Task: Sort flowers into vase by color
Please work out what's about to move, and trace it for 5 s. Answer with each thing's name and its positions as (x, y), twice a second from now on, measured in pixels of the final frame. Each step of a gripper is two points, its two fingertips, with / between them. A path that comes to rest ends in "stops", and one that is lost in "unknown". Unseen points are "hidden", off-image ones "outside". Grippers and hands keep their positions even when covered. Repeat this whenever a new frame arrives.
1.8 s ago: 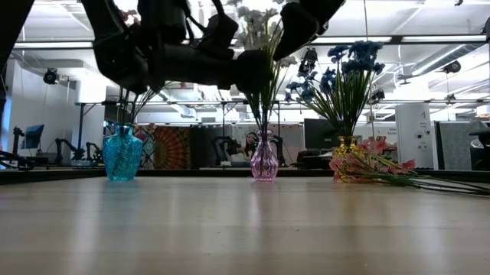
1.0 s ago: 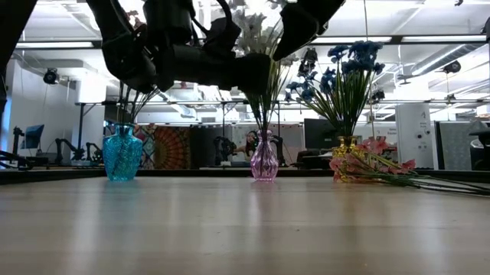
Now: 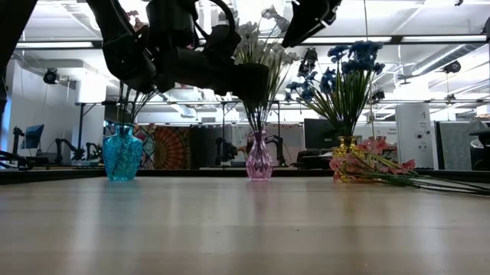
pink flower bunch: (392, 170) (392, 170) (392, 170) (392, 170) (392, 170) (392, 170) (392, 170) (392, 170) (392, 170) (392, 170) (384, 149)
robot's left gripper: (251, 84)/(254, 84) (252, 88)/(254, 88) (251, 89)/(256, 90) (240, 85)/(255, 91) (226, 88)/(242, 98) (219, 62)/(234, 64) (199, 46)/(200, 46) (191, 33)/(189, 32) (185, 43)/(184, 41) (188, 40)/(187, 36) (188, 39)/(187, 34)
robot's right gripper: (284, 47)/(290, 47) (296, 57)/(302, 57) (299, 63)/(304, 63) (299, 63)/(304, 63) (325, 76)/(331, 76) (370, 107)/(379, 106) (405, 152)/(420, 150) (387, 167)/(406, 167) (400, 183)/(418, 181) (412, 191)/(418, 190) (436, 184)/(436, 184)

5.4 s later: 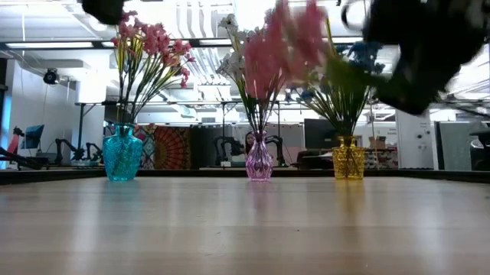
pink flower bunch: (345, 69) (323, 54) (295, 53) (271, 64) (266, 59) (255, 51) (243, 42) (206, 35) (159, 34) (137, 38) (138, 43)
robot's right gripper: (412, 102)/(412, 102) outside outside outside outside outside outside outside outside/(276, 1) stops

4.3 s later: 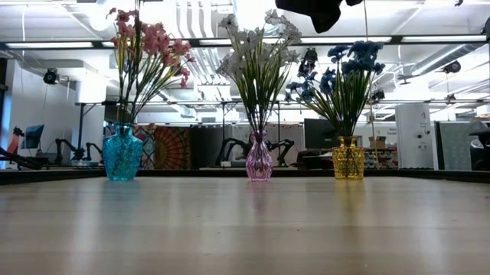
pink flower bunch: (137, 37) (138, 41) (138, 45) (139, 50) (144, 57) (145, 62) (144, 63) (142, 64) (139, 65) (142, 64) (145, 63)
robot's left gripper: outside outside (157, 3)/(157, 3) (159, 7)/(159, 7) (154, 24)/(154, 25) (150, 35)/(150, 36) (149, 38)/(150, 39) (142, 39)/(151, 42) (134, 41)/(150, 47) (133, 39)/(150, 46) (134, 35)/(151, 41)

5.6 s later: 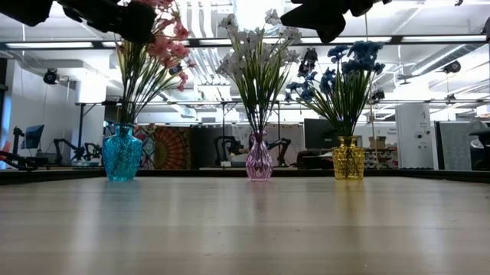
robot's left gripper: (133, 32)/(153, 39) (132, 32)/(154, 39) (134, 33)/(155, 41) (135, 31)/(156, 39) (134, 26)/(156, 34) (134, 25)/(155, 30) (133, 19)/(153, 22) (131, 2)/(149, 5) (131, 0)/(149, 3) outside outside

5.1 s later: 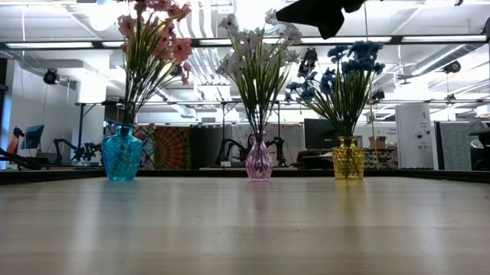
robot's left gripper: outside outside outside outside outside outside outside outside (140, 44)/(144, 44) (128, 60)/(138, 63) (115, 57)/(127, 59)
robot's right gripper: outside/(276, 15) outside/(277, 16) outside/(277, 16) (281, 1)/(278, 19) (281, 1)/(278, 20) (283, 6)/(280, 24) (285, 8)/(281, 25) (288, 5)/(283, 24) (296, 21)/(289, 38) (292, 16)/(287, 34) (280, 25)/(279, 40)

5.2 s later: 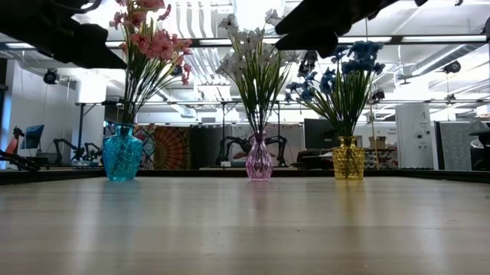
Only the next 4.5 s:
robot's left gripper: (112, 62)/(125, 65) (114, 58)/(130, 60) (122, 57)/(140, 61) (126, 55)/(140, 60) (131, 54)/(137, 56) (133, 51)/(136, 52) (130, 56)/(133, 57) (128, 60)/(131, 61) (128, 63)/(131, 63) (128, 65)/(131, 65)
robot's right gripper: (276, 31)/(276, 45) (272, 45)/(274, 56) (270, 46)/(272, 55) stops

